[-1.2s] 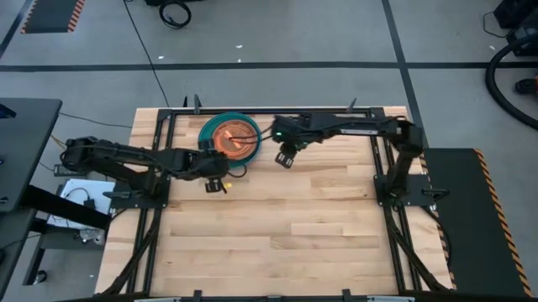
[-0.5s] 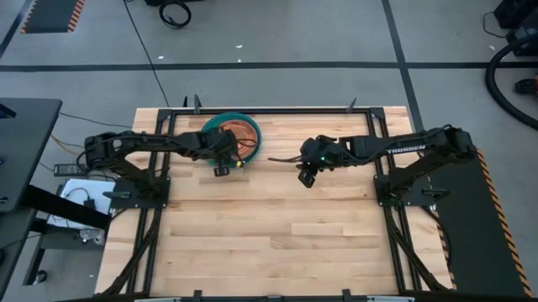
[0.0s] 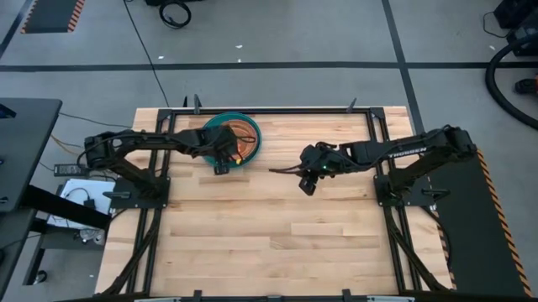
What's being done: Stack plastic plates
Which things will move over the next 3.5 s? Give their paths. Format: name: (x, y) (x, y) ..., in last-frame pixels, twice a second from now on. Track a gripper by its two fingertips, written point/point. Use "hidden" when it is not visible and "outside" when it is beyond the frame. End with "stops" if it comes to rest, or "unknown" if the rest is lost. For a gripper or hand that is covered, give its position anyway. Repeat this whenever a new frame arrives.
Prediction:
robot's left gripper: (228, 148)/(229, 155) (236, 157)/(236, 164) (229, 154)/(230, 162) (215, 160)/(217, 167) (210, 166)/(210, 170) stops
robot's right gripper: (296, 173)/(299, 168) (305, 174)/(308, 168) (319, 163)/(322, 158) (336, 152)/(338, 147) (343, 148)/(346, 143) stops

